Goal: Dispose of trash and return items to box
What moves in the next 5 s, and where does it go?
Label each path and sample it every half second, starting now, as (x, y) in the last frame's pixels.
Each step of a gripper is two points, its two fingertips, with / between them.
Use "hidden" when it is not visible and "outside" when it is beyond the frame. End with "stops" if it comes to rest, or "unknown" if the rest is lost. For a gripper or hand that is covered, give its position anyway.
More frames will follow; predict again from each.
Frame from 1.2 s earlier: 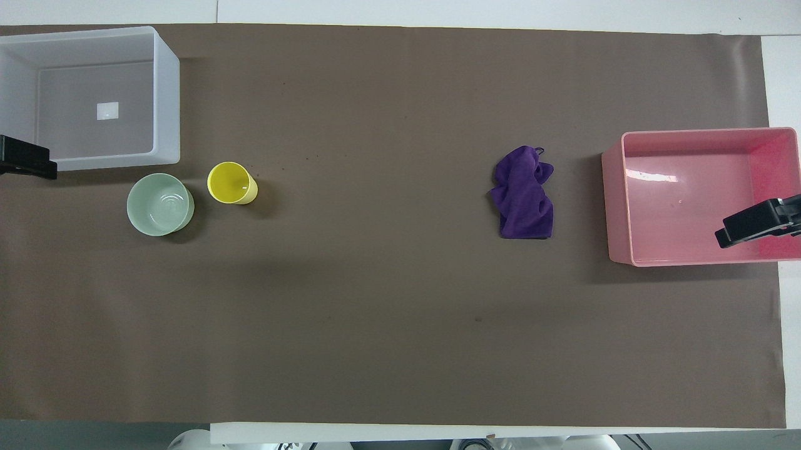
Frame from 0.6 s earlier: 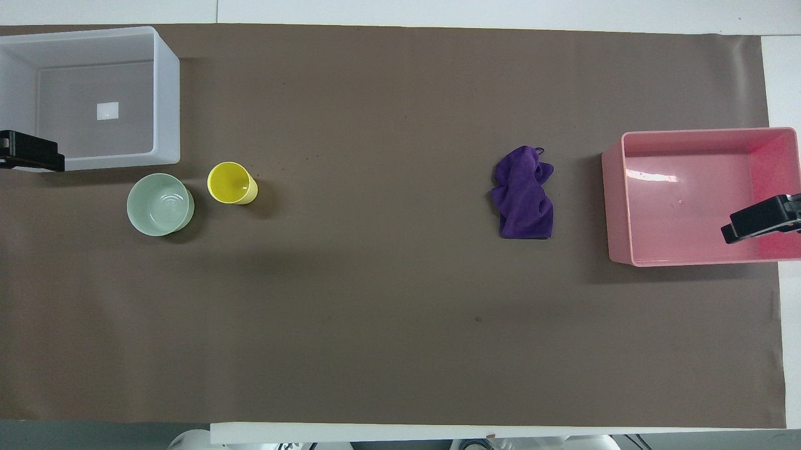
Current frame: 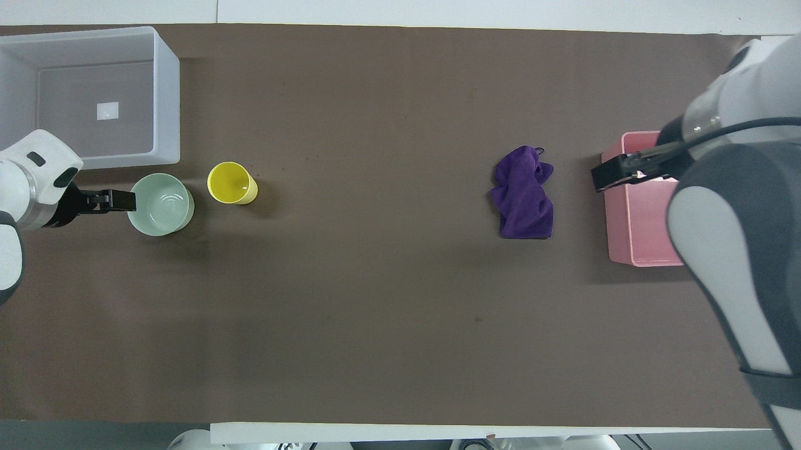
pale green bowl: (160, 204) (162, 205) (163, 208) (121, 193) (103, 119) (124, 102) stops
yellow cup: (232, 183) (232, 183) (232, 183) (232, 183) (232, 183) (232, 183) (232, 183) (232, 183) (232, 183) (232, 182) (198, 151)
purple cloth: (523, 194) (523, 194) (523, 194) (532, 192) (598, 187) (717, 191) (704, 202) (675, 209) (666, 211) stops
robot's left gripper: (130, 203)/(78, 208) (153, 214)/(107, 219) (148, 219)/(138, 220) (79, 196)/(77, 196) (82, 124)/(81, 125) (101, 115)/(100, 116) (92, 97)/(58, 112) (175, 160)/(122, 171) (221, 191)/(178, 202) (210, 192)/(201, 195) (206, 165)/(205, 165)
robot's right gripper: (663, 173)/(602, 185) (557, 164)/(511, 173) (541, 181)/(505, 188) (532, 186)/(527, 187) (605, 176)/(600, 177) (743, 184)/(737, 184) (715, 196)/(710, 197) (686, 200)/(673, 200) (732, 187)/(683, 190) (695, 171)/(642, 176) (725, 183)/(661, 187)

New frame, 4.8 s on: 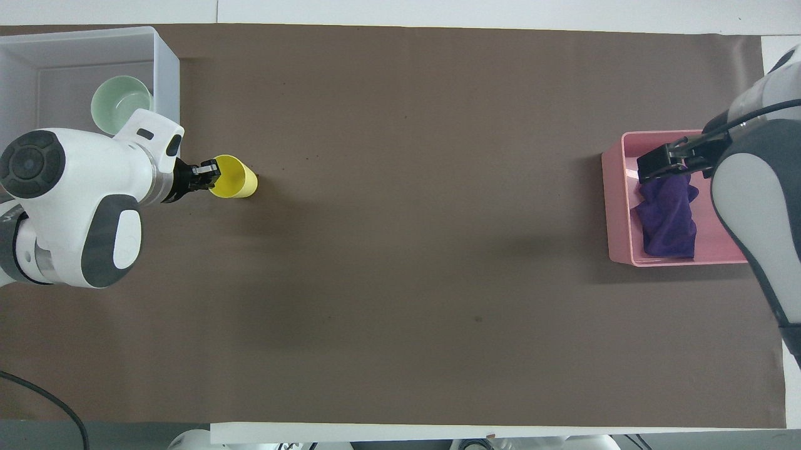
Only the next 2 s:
yellow cup: (232, 176) (141, 108) (113, 81) (122, 88) (124, 93)
robot's left gripper: (209, 184)/(207, 185) (129, 110)/(127, 111) (69, 89)/(69, 90) (102, 96)/(86, 107) (100, 114)/(49, 134)
robot's right gripper: (700, 172)/(642, 177) (747, 214)/(679, 220) (763, 229)/(696, 243) (762, 222)/(696, 236) (775, 211)/(709, 222)

